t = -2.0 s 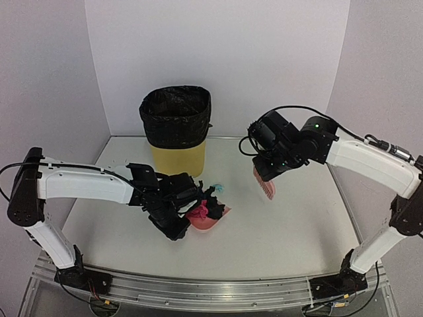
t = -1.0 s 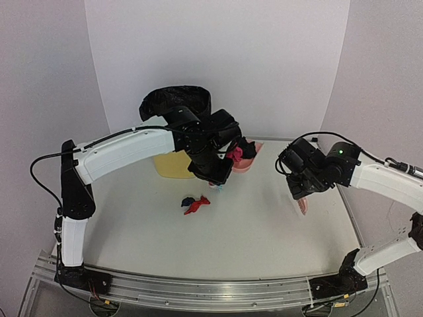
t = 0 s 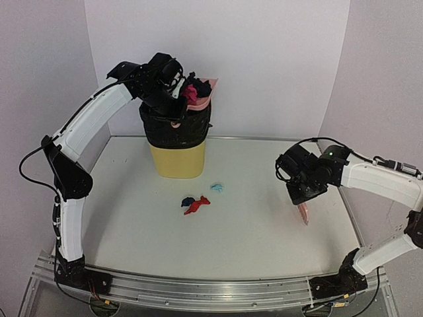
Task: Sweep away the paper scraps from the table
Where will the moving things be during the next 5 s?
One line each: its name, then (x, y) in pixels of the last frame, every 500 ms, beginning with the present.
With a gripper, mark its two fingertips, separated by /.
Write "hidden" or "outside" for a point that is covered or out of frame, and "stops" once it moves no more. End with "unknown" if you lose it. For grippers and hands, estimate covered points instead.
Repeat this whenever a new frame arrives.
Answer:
pink dustpan: (196, 96) (176, 85) (163, 67) (163, 66) (167, 62) (181, 45) (216, 65) (229, 138) (207, 196) (174, 226) (172, 239)
pink hand brush: (302, 209) (300, 212) (300, 213) (300, 213) (300, 213) (299, 213) (298, 212) (299, 209) (298, 209) (291, 204) (266, 179)
magenta paper scrap: (189, 94) (170, 84) (161, 72) hidden hidden hidden hidden hidden hidden hidden hidden
black paper scrap: (201, 87) (182, 78) (168, 68) (172, 82) hidden hidden hidden hidden hidden hidden hidden
robot's left gripper: (180, 121)/(186, 121) (158, 110)/(164, 111) (139, 91)/(144, 93) (143, 88)/(146, 93) (139, 78)/(142, 83) (154, 61)/(158, 66) (196, 90)/(201, 94) (205, 170)/(210, 174) (177, 225)/(183, 229) (148, 250)/(154, 252) (148, 260)/(154, 263)
robot's right gripper: (300, 192)/(302, 191) (298, 196)/(300, 195) (299, 196)/(300, 195) (299, 196)/(300, 196) (298, 196)/(300, 196) (298, 196)/(299, 195) (298, 194)/(300, 194) (301, 193)/(302, 193) (299, 195)/(301, 195) (294, 189)/(295, 189) (267, 163)/(268, 162)

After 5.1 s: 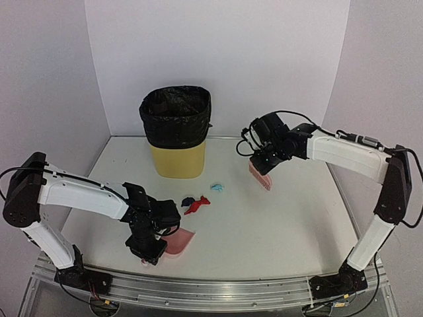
pink dustpan: (172, 242) (179, 239) (181, 236) (182, 235) (183, 233) (186, 227) (196, 208) (213, 178) (236, 135) (223, 103) (189, 83)
pink hand brush: (261, 174) (233, 174) (195, 193) (190, 210) (189, 206) (195, 180) (227, 159) (283, 160) hidden (292, 176) (292, 176)
red paper scrap: (197, 205) (197, 205) (191, 215) (189, 234) (191, 233) (194, 226) (203, 209) (221, 179) (245, 139) (231, 106) (198, 83)
light blue paper scrap: (217, 188) (215, 188) (191, 202) (182, 225) (182, 229) (185, 222) (194, 205) (207, 178) (230, 141) (217, 110) (184, 89)
robot's left gripper: (149, 260)/(155, 263) (155, 257)/(160, 259) (157, 253)/(162, 256) (158, 252)/(163, 255) (160, 251)/(165, 253) (163, 246)/(168, 249) (168, 232)/(173, 235) (188, 202)/(193, 205) (209, 161)/(215, 164) (199, 130)/(204, 133) (169, 110)/(175, 111)
robot's right gripper: (259, 162)/(260, 162) (225, 168)/(226, 167) (192, 186)/(193, 185) (189, 203)/(189, 201) (191, 193)/(192, 192) (197, 174)/(198, 173) (222, 144)/(224, 143) (280, 154)/(281, 153) (293, 165)/(294, 164) (294, 172)/(295, 171) (294, 173)/(295, 172)

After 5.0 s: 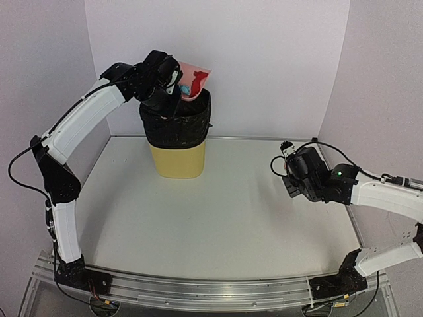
pink dustpan: (189, 83) (172, 67) (167, 62) (167, 68) (176, 60) (194, 53) (204, 110) (213, 183) (207, 203) (202, 213) (202, 213)
pink hand brush: (292, 176) (292, 176) (292, 176) (293, 176) (293, 177) (292, 177) (294, 177) (296, 180) (296, 183) (294, 186) (280, 188)
red paper scrap: (198, 83) (180, 71) (178, 65) hidden hidden hidden hidden hidden hidden hidden hidden
light blue paper scrap: (184, 89) (169, 78) (166, 73) hidden hidden hidden hidden hidden hidden hidden hidden
robot's left gripper: (169, 110)/(175, 111) (148, 93)/(154, 96) (141, 84)/(146, 88) (141, 88)/(144, 93) (138, 79)/(141, 83) (162, 69)/(168, 72) (186, 146)/(191, 148) (195, 214)/(200, 216) (191, 234)/(196, 235) (186, 233)/(202, 236) (177, 212)/(206, 216)
robot's right gripper: (294, 173)/(295, 172) (294, 174)/(296, 174) (295, 174)/(297, 173) (297, 174)/(298, 173) (296, 174)/(297, 173) (295, 175)/(296, 174) (298, 173)/(299, 172) (302, 176)/(303, 176) (300, 178)/(302, 177) (299, 181)/(300, 180) (290, 184)/(291, 183)

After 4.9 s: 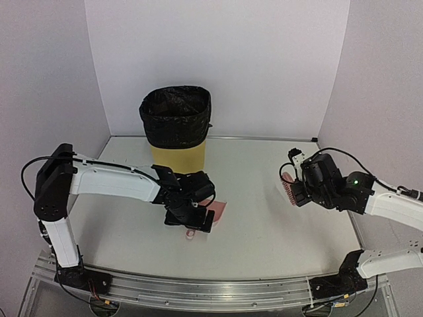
pink hand brush: (291, 188) (237, 189) (204, 201) (200, 209) (204, 209) stops
robot's left gripper: (181, 223)/(209, 228) (134, 204)/(162, 200) (119, 210)/(146, 204) (116, 213)/(143, 206) (114, 215)/(141, 208) (114, 214)/(140, 206) (112, 215)/(139, 208) stops
robot's right gripper: (296, 183)/(297, 182) (245, 184)/(246, 183) (205, 190)/(205, 189) (202, 196)/(202, 195) (197, 202)/(197, 201) (198, 205)/(198, 204) (198, 211)/(199, 207) (198, 219)/(200, 209) (197, 230)/(200, 213) (193, 233)/(197, 212) (195, 216)/(210, 188)

